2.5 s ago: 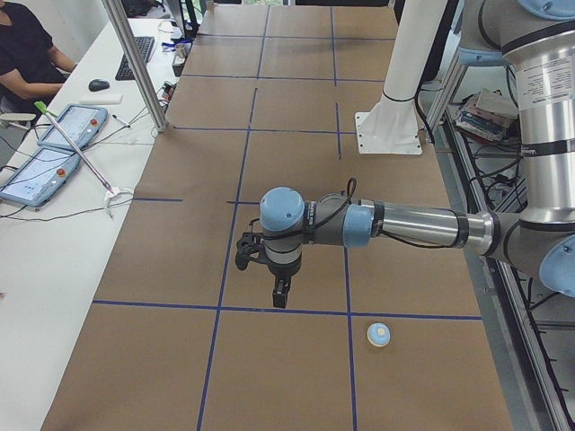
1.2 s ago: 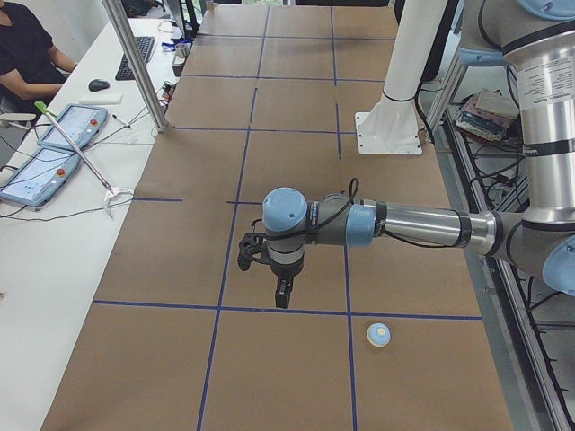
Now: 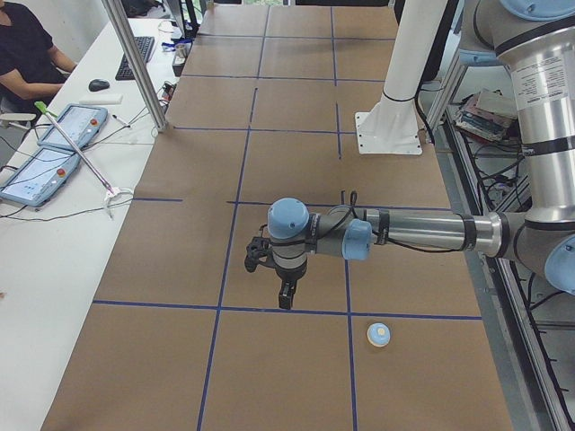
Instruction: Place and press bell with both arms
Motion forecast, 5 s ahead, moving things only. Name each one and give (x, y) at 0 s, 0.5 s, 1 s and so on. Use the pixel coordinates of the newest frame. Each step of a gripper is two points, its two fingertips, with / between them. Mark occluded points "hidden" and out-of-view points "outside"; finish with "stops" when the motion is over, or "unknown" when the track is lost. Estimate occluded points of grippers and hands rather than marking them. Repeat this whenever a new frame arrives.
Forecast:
small blue and white bell: (378, 334) (378, 334) (378, 334) (378, 334) (378, 334) (378, 334) (379, 335) (373, 324) (363, 304) (355, 286) hidden
robot's left gripper: (288, 305)/(296, 275) (314, 314)/(320, 286) (343, 337)/(348, 307) (363, 349)/(368, 320) (371, 348)/(377, 319) (374, 345)/(379, 317) (376, 350)/(381, 322) (377, 350)/(382, 323) (377, 345)/(381, 325) (352, 286)/(356, 268) (312, 204)/(315, 188)

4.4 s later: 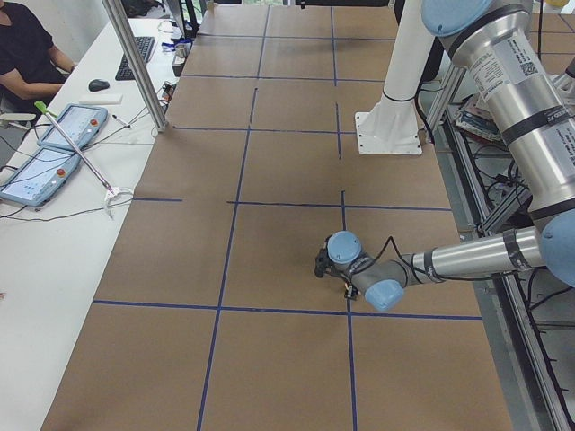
small blue and white bell: (355, 286) hidden hidden hidden (270, 127) (270, 127) (270, 127) (270, 127) (270, 127) hidden hidden
robot's left gripper: (356, 296)/(360, 278) (317, 214)/(320, 197) (290, 154)/(291, 139) (277, 138)/(278, 126) (272, 133)/(273, 123) (270, 134)/(271, 124) (262, 125)/(263, 110) (249, 129)/(249, 113) (242, 148)/(244, 129) (243, 184)/(248, 164) (260, 217)/(268, 195)
robot's right gripper: (303, 11)/(301, 6) (303, 11)/(301, 6) (303, 11)/(301, 6) (302, 12)/(300, 7) (302, 12)/(300, 7) (302, 12)/(300, 8) (301, 12)/(299, 7) (294, 15)/(292, 10) (279, 34)/(279, 30) (275, 68)/(277, 63) (268, 101)/(272, 94)

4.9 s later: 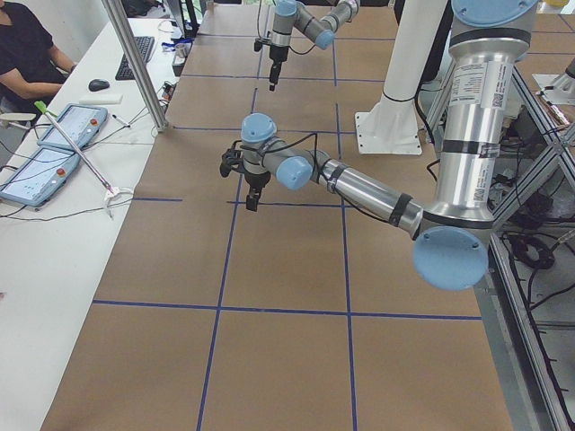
robot's left gripper: (254, 209)/(261, 188) (275, 227)/(283, 204) (282, 228)/(289, 205) (282, 226)/(289, 203) (282, 225)/(289, 201) (282, 224)/(289, 201) (284, 229)/(292, 205) (286, 246)/(297, 222) (290, 282)/(302, 255) (303, 305)/(309, 273) (295, 300)/(299, 268)
robot's right gripper: (271, 93)/(274, 86) (263, 114)/(265, 110) (266, 121)/(266, 121) (270, 123)/(270, 123) (271, 124)/(271, 124) (269, 100)/(269, 100) (275, 54)/(275, 54) (285, 21)/(285, 17) (300, 6)/outside stops

